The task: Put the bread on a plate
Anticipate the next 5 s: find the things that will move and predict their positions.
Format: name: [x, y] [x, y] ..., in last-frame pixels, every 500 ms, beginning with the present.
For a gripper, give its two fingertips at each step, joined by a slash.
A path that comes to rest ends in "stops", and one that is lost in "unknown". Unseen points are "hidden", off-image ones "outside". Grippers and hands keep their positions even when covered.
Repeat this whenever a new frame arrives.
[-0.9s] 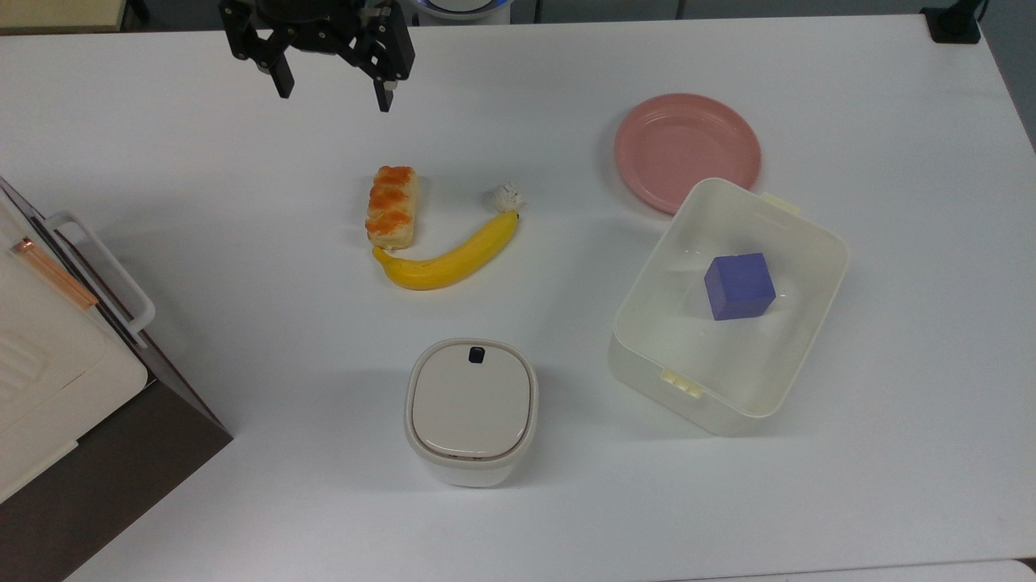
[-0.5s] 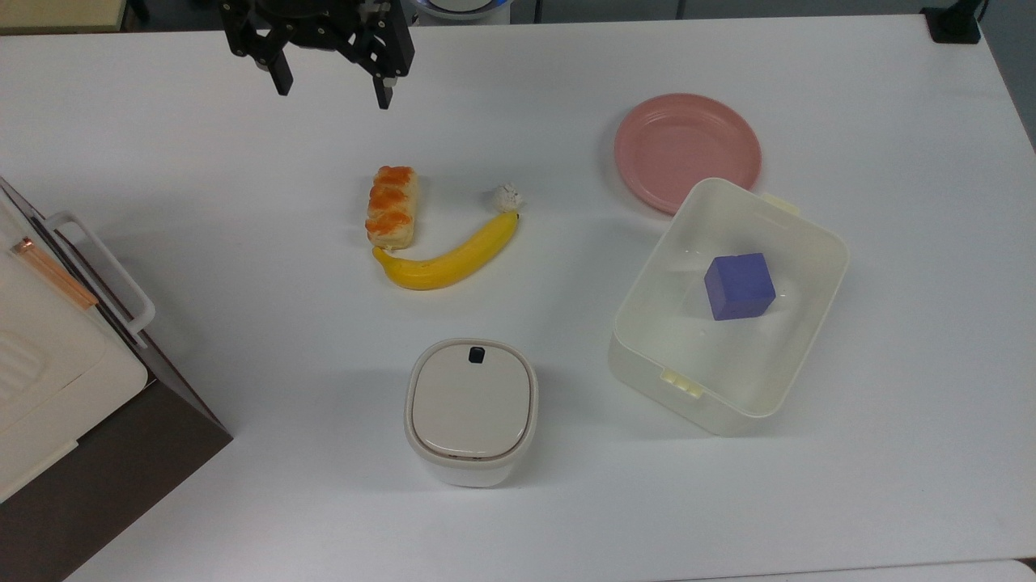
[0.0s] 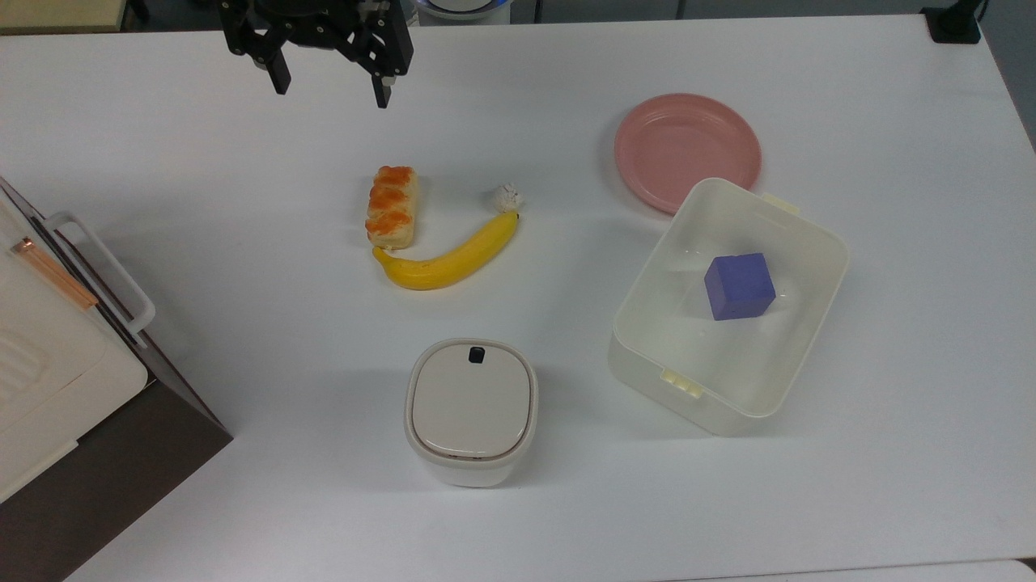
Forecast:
gripper: [288, 89]/[379, 101] [285, 82]/[377, 94] [283, 70]/[377, 81] [297, 70]/[388, 80] [309, 65]/[399, 74] [335, 99]/[421, 106] [368, 136]/[445, 141] [372, 153]/[444, 158] [343, 168]/[409, 178] [341, 172]/[405, 183] [363, 186]/[427, 194]

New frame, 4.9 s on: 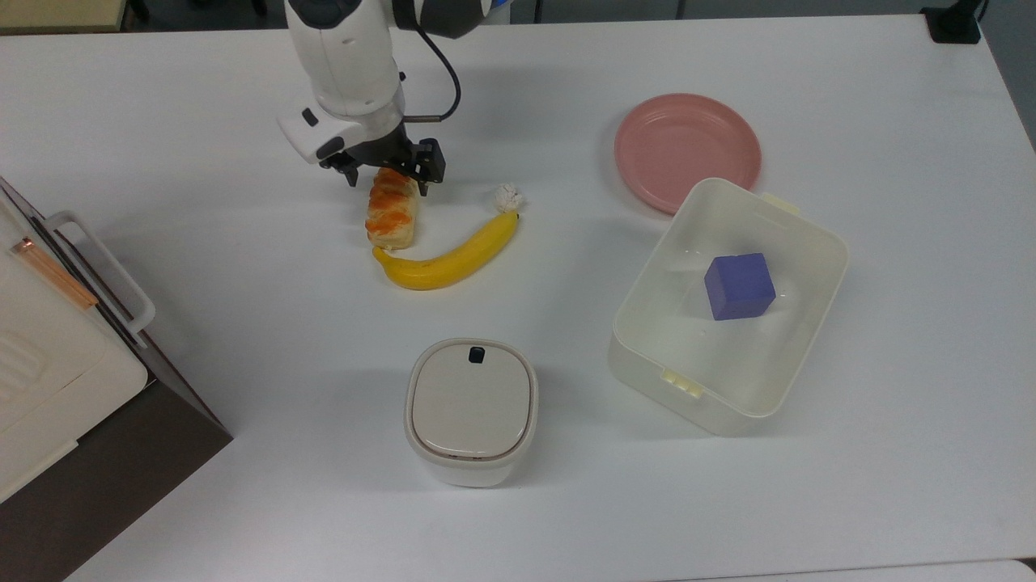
toasted bread roll: [393, 207] [393, 207] [393, 208] [388, 210] [413, 202] [508, 183] [604, 158] [671, 143] stops
gripper: [357, 183]/[422, 191] [369, 192]/[433, 198] [384, 198]/[418, 201] [386, 199]/[411, 202] [381, 187]/[409, 190] [488, 173]/[518, 170] [585, 149]/[613, 141] [653, 127]/[676, 115] [650, 139]/[674, 126] [652, 135]/[704, 109] [630, 117]/[693, 96]

